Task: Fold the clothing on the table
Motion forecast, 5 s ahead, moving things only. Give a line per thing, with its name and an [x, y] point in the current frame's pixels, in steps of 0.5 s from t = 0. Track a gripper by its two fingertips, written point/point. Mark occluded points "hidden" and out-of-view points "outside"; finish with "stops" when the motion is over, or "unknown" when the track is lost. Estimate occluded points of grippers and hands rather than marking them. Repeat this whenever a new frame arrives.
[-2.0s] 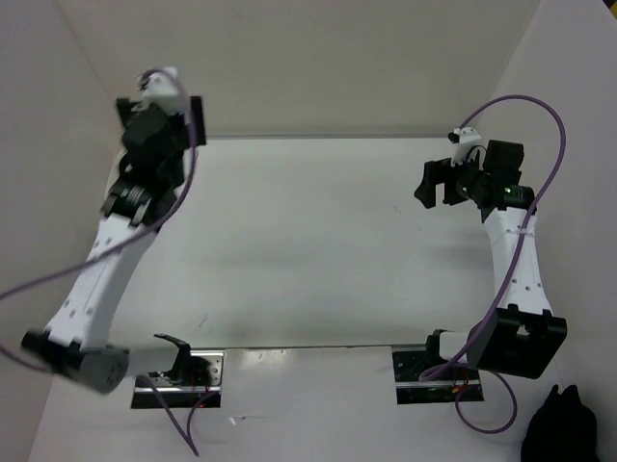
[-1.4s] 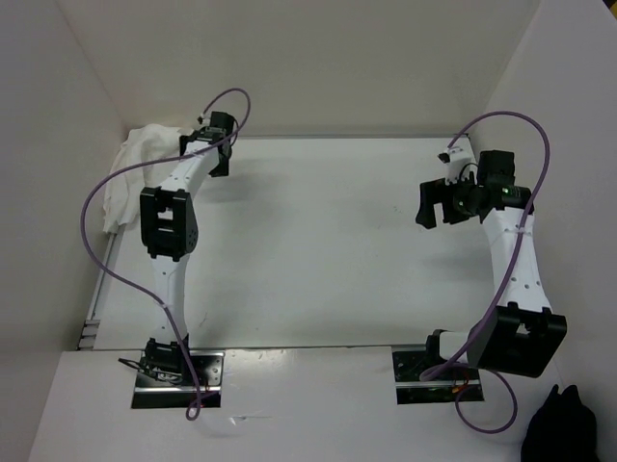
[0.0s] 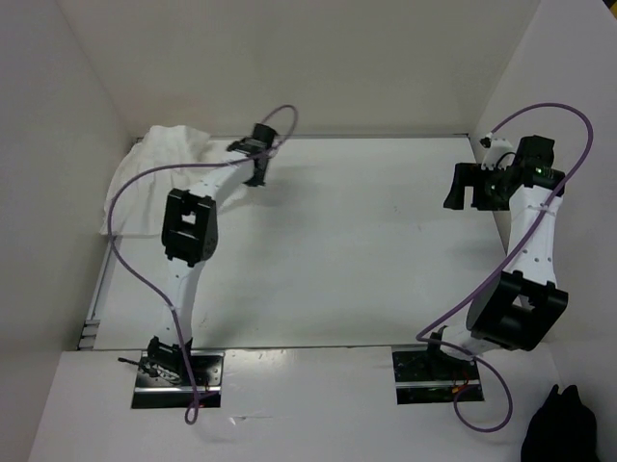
white pleated skirt: [168, 185] [334, 265] [371, 275] [372, 275] [355, 273] [330, 269] [312, 266] [312, 266] [297, 260] [278, 249] [274, 246]
robot's left gripper: [249, 185]/[249, 185] [233, 237]/[266, 250] [280, 246]/[310, 249] [284, 233]/[312, 230] [279, 244]/[308, 239] [285, 238]/[312, 233] [352, 234]/[380, 241] [347, 251]/[357, 255] [291, 257]/[291, 257] [252, 194]/[259, 196] [280, 228]/[308, 230]
robot's right gripper: [446, 204]/[476, 205] [445, 187]/[474, 188] [440, 221]/[463, 208] [419, 259]/[433, 246] [385, 245]/[386, 244] [353, 229]/[358, 222] [401, 192]/[423, 175] [417, 194]/[440, 185] [411, 194]/[433, 182] [400, 218]/[420, 199] [351, 232]/[361, 206]

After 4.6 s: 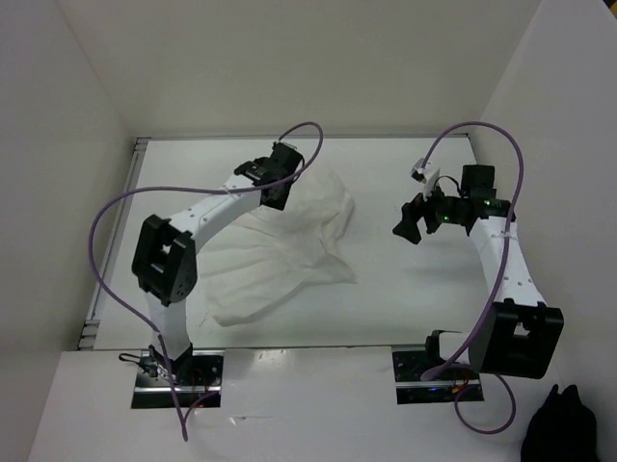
white pleated skirt: [274, 246] [274, 246] [274, 246] [274, 246] [274, 246] [280, 234] [302, 203] [315, 197] [296, 203] stops
robot's left gripper: [252, 195]/[273, 202] [283, 245]/[311, 245] [284, 248]/[312, 245] [278, 252]/[306, 247] [272, 255]/[300, 250] [267, 257]/[296, 250] [267, 256]/[296, 249] [291, 236]/[317, 233] [302, 264]/[334, 273] [291, 251]/[322, 259] [306, 253]/[337, 263]
robot's right gripper: [393, 229]/[411, 209] [347, 231]/[357, 206] [330, 214]/[339, 187] [328, 225]/[333, 198] [317, 230]/[321, 204] [311, 205]/[311, 205] [348, 177]/[348, 177] [329, 165]/[329, 165] [327, 183]/[327, 183] stops

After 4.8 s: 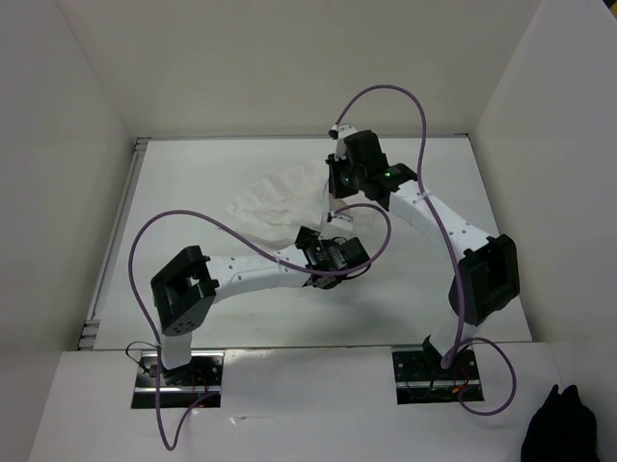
white pleated skirt: [299, 205] [299, 206] [301, 211] [309, 237] [312, 235] [308, 134] [326, 212] [330, 216] stops
robot's left gripper: [298, 254]/[328, 265] [312, 248]/[343, 258] [319, 252]/[319, 252] [285, 239]/[285, 239] [264, 207]/[264, 207] [247, 106]/[247, 106] [229, 234]/[249, 238] [266, 244]/[294, 247] [280, 275]/[308, 272] [283, 271]/[311, 266] [279, 269]/[307, 263]
robot's right gripper: [328, 188]/[328, 188] [328, 187]/[328, 187] [328, 184]/[328, 184] [354, 217]/[354, 217] [344, 215]/[344, 215] [349, 104]/[349, 104] [366, 231]/[384, 213] [370, 224]/[391, 211] [373, 245]/[396, 243] [383, 253]/[405, 252] [401, 247]/[401, 247]

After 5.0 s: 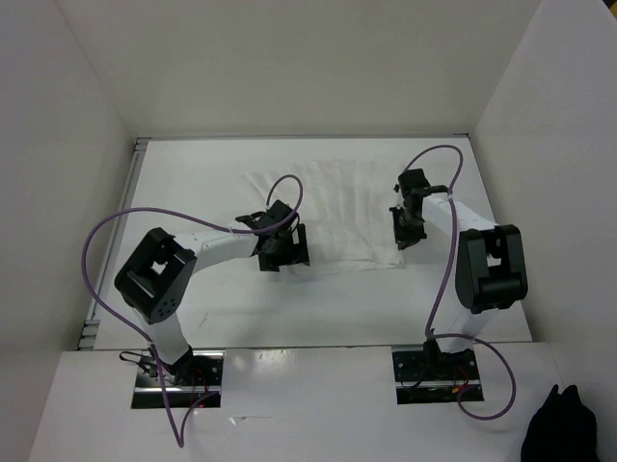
white pleated skirt: [335, 217] [336, 216] [335, 215] [330, 215] [327, 215] [329, 216] [315, 202] [310, 163] [310, 204] [308, 240] [305, 234]
robot's left gripper: [279, 269]/[307, 263] [272, 269]/[300, 262] [301, 264]/[306, 262] [288, 256]/[288, 256] [286, 258]/[290, 256] [288, 258]/[288, 258] [263, 229]/[263, 229] [259, 133]/[259, 133] [252, 255]/[252, 255] [257, 270]/[257, 270] [258, 248]/[258, 248]
robot's right gripper: [401, 247]/[401, 247] [397, 236]/[416, 236] [400, 241]/[411, 241] [391, 254]/[406, 253] [388, 261]/[388, 261] [395, 252]/[395, 252] [379, 229]/[379, 229] [373, 146]/[373, 146] [374, 242]/[374, 242] [379, 250]/[379, 250] [372, 236]/[372, 236]

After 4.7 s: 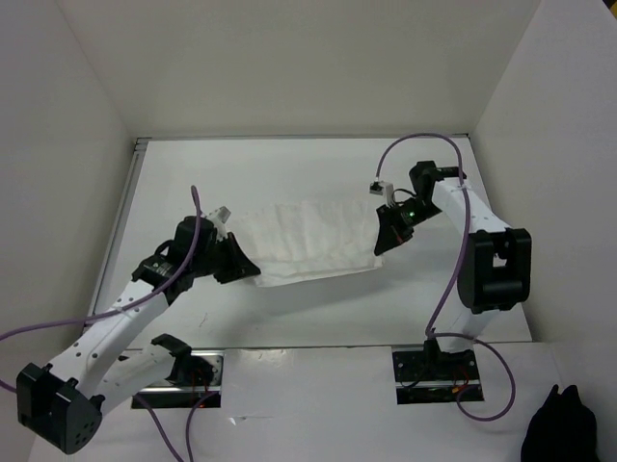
white pleated skirt: [308, 241] [303, 230] [297, 219] [295, 215] [295, 215] [295, 215] [295, 214] [302, 203] [315, 185] stops
robot's left gripper: [259, 270]/[259, 270] [248, 203]/[256, 198] [223, 194]/[244, 178] [237, 228]/[258, 217] [238, 226]/[258, 215] [242, 221]/[262, 211] [242, 223]/[261, 212] [241, 222]/[259, 212] [241, 220]/[258, 210] [263, 190]/[281, 180] [273, 185]/[289, 176]
robot's right gripper: [376, 252]/[376, 252] [360, 193]/[362, 192] [370, 174]/[391, 168] [333, 167]/[343, 155] [311, 179]/[320, 168] [315, 185]/[323, 178] [313, 181]/[314, 180] [320, 165]/[320, 165] [350, 143]/[350, 143] [348, 166]/[348, 166] [348, 166]/[348, 166]

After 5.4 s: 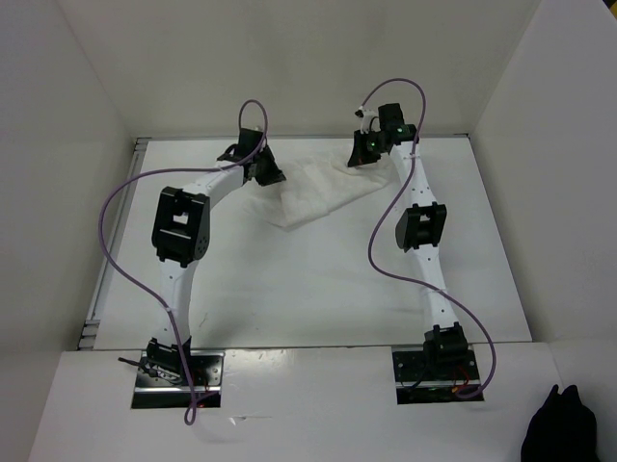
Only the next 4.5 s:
white pleated skirt: [316, 189] [312, 205] [307, 222] [334, 256] stops
robot's left gripper: [285, 179]/[285, 179] [275, 198]/[275, 198] [271, 219]/[271, 219] [264, 243]/[264, 243] [274, 243]/[274, 243] [280, 221]/[280, 221] [282, 224]/[282, 224] [283, 224]/[283, 224] [282, 229]/[282, 229] [282, 230]/[282, 230]
robot's right gripper: [348, 166]/[348, 166] [353, 170]/[353, 170] [364, 226]/[364, 226] [388, 229]/[388, 229] [391, 230]/[391, 230] [388, 228]/[404, 226] [383, 233]/[401, 225] [345, 231]/[353, 228] [339, 227]/[353, 224] [344, 225]/[349, 224]

